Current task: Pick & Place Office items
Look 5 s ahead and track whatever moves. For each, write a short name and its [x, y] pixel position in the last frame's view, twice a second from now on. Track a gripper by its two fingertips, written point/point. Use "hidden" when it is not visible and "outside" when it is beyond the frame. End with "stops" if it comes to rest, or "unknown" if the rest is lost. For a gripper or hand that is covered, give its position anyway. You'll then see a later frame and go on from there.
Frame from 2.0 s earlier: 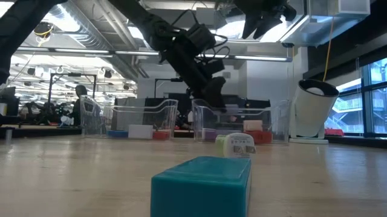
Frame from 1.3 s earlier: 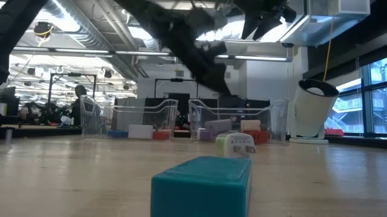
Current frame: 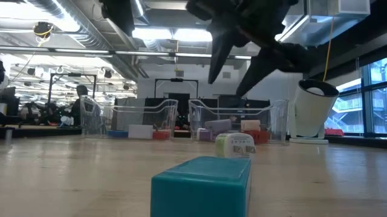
white and green plug adapter: [235, 146] [235, 146] hidden hidden hidden hidden [241, 58] [252, 104] [253, 119] [253, 120] hidden
robot's left gripper: [131, 37]/[133, 32] [126, 27]/[128, 19] [121, 17]/[121, 9] [124, 18]/[125, 11] [130, 18]/[133, 14] [136, 14]/[139, 15] [135, 21]/[139, 23] [137, 25]/[142, 26] [141, 27]/[147, 27] stops
robot's right gripper: [213, 83]/[238, 96] [220, 119]/[252, 133] [218, 149]/[250, 159] [224, 141]/[242, 148] outside/[217, 9] outside [231, 61]/[238, 62] [240, 102]/[249, 104] [244, 123]/[252, 123] [242, 124]/[251, 124] [234, 101]/[249, 103]

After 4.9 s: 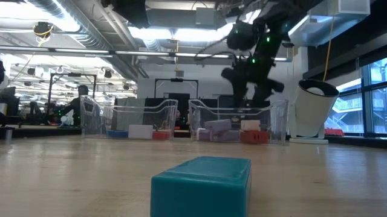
teal box: [202, 190] [202, 190] [202, 190] [202, 190] [202, 190] [203, 190] [204, 190] [199, 164] [171, 34] hidden hidden
robot's left gripper: [141, 29]/[147, 28] [139, 36]/[144, 35] [170, 47]/[181, 33] [143, 97]/[162, 81] [86, 101]/[112, 90] [5, 89]/[39, 76] outside outside outside/[8, 63] [105, 64]/[121, 51] [138, 75]/[160, 65]
robot's right gripper: [235, 110]/[250, 111] [221, 56]/[234, 65] [250, 42]/[259, 53] [277, 39]/[265, 50] [305, 20]/[249, 39] [277, 82]/[208, 94] [276, 174]/[189, 158] [263, 209]/[203, 195] [191, 49]/[178, 66] outside outside

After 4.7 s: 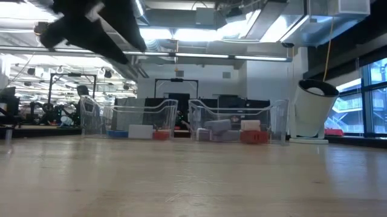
teal box: hidden hidden [214, 27] [211, 17] [208, 7] hidden [212, 1] [182, 14] [142, 54] [113, 102] [103, 121]
robot's left gripper: [128, 60]/[144, 49] [146, 71]/[169, 59] [178, 36]/[195, 17] [199, 22]/outside [200, 21]/[212, 1] [210, 4]/outside [212, 1]/outside [203, 3]/outside [149, 55]/[152, 53] [115, 104]/[119, 103] [106, 114]/[111, 114]
robot's right gripper: outside [204, 6]/[209, 10] [222, 31]/[225, 33] [218, 23]/[221, 24] [211, 8]/[214, 10] [211, 8]/[214, 10] [220, 5]/[224, 11] [269, 22]/[272, 27] [283, 55]/[289, 57] [277, 60]/[286, 65] [277, 60]/[286, 65]

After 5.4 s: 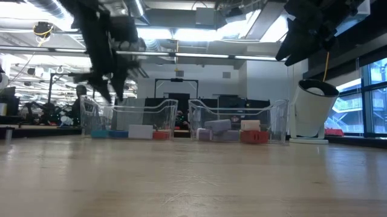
robot's left gripper: [110, 106]/[120, 104] [125, 39]/[130, 34] [109, 13]/[113, 5] [98, 21]/[100, 12] [106, 36]/[106, 26] [108, 50]/[108, 41] [105, 66]/[107, 58] [103, 70]/[106, 63] stops
robot's right gripper: [277, 60]/[286, 65] [283, 62]/[287, 68] [280, 61]/[285, 66] [275, 81]/[280, 88] [275, 81]/[280, 91] [286, 74]/[290, 85] [296, 63]/[296, 75] [303, 67]/[300, 81] [299, 68]/[299, 79] stops

